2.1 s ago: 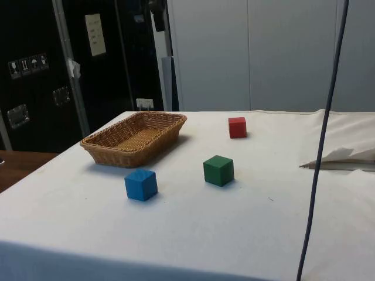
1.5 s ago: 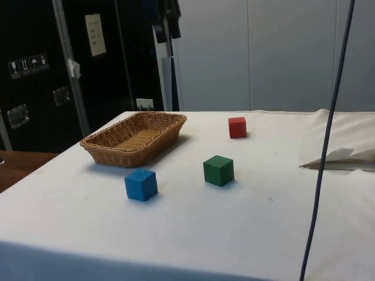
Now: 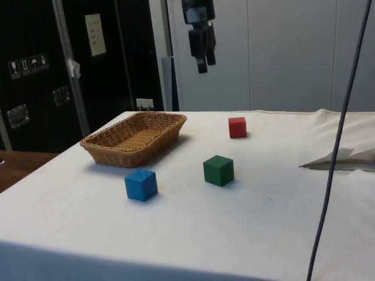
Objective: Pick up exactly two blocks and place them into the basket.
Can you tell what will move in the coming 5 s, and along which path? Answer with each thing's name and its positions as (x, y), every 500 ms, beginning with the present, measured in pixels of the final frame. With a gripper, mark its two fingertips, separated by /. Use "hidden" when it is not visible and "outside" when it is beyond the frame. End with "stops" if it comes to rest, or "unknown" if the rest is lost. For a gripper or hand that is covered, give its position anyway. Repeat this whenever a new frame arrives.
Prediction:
black robot gripper: (203, 71)/(212, 63) (222, 90)/(228, 82) (231, 99)/(234, 90) (240, 102)/(241, 93) (243, 106)/(244, 97) (247, 110)/(247, 101) (246, 113)/(244, 103) (245, 114)/(242, 104) (243, 114)/(239, 104) (240, 114)/(236, 103) (237, 113)/(232, 103)

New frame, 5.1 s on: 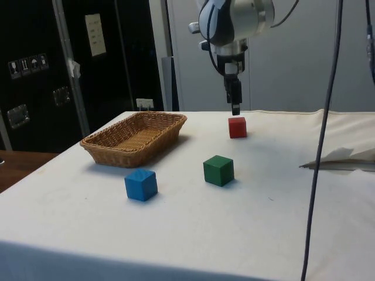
red block: (237, 128) (237, 128) (237, 128) (237, 128) (237, 128) (238, 128) (239, 128) (233, 121) (220, 108) (209, 101) (192, 93)
black robot gripper: (236, 113)/(231, 102) (237, 117)/(232, 106) (238, 120)/(232, 109) (240, 124)/(232, 113) (239, 128)/(232, 117) (238, 131)/(234, 121) (238, 134)/(235, 126) (231, 127)/(230, 120) (218, 114)/(218, 108) (207, 105)/(208, 100) (189, 98)/(190, 93)

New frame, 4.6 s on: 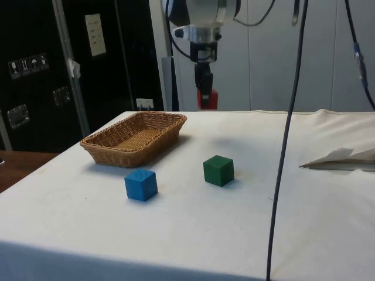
red block: (207, 100) (188, 92) (168, 97) (159, 107) (157, 119) (156, 127) stops
black robot gripper: (205, 104)/(206, 98) (185, 97)/(186, 91) (164, 101)/(167, 96) (155, 112)/(158, 106) (154, 124)/(157, 118) (152, 127)/(156, 117) (150, 121)/(155, 110) (150, 111)/(156, 101) (151, 104)/(156, 94) (156, 102)/(160, 93) (158, 104)/(162, 94)

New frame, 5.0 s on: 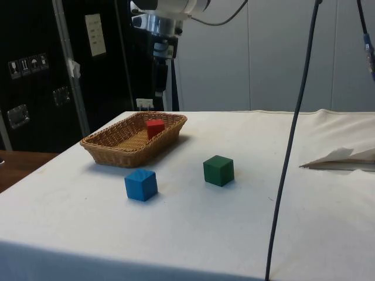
black robot gripper: (158, 104)/(162, 94) (165, 106)/(167, 96) (173, 108)/(173, 97) (178, 110)/(177, 99) (178, 109)/(177, 99) (174, 107)/(175, 97) (173, 109)/(176, 98) (172, 110)/(178, 98) (173, 109)/(179, 98) (172, 103)/(178, 92) (172, 103)/(179, 93)

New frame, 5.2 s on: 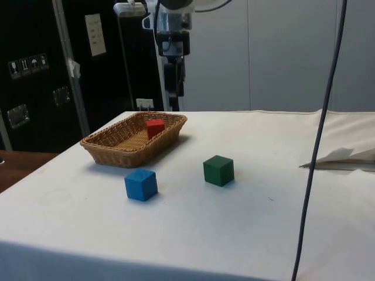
black robot gripper: (173, 105)/(180, 95) (179, 116)/(185, 105) (186, 125)/(191, 114) (189, 125)/(195, 115) (199, 129)/(204, 120) (211, 135)/(215, 125) (224, 141)/(226, 131) (231, 144)/(234, 135) (235, 147)/(241, 138) (234, 150)/(242, 140) (232, 152)/(243, 142)

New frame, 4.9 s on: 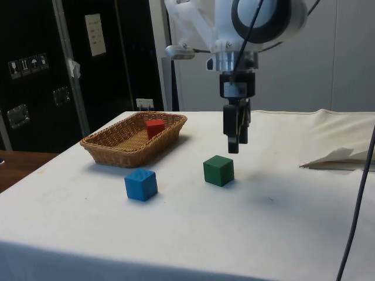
green block: (219, 171) (219, 171) (219, 171) (219, 171) (219, 171) (218, 171) (218, 170) (217, 170) (213, 160) (204, 152) (188, 139)
black robot gripper: (233, 152)/(243, 142) (227, 154)/(240, 143) (221, 156)/(238, 144) (215, 161)/(234, 148) (208, 166)/(229, 152) (206, 170)/(226, 155) (208, 171)/(226, 159) (211, 172)/(226, 162) (206, 164)/(221, 154) (197, 155)/(214, 146) (181, 141)/(199, 133)

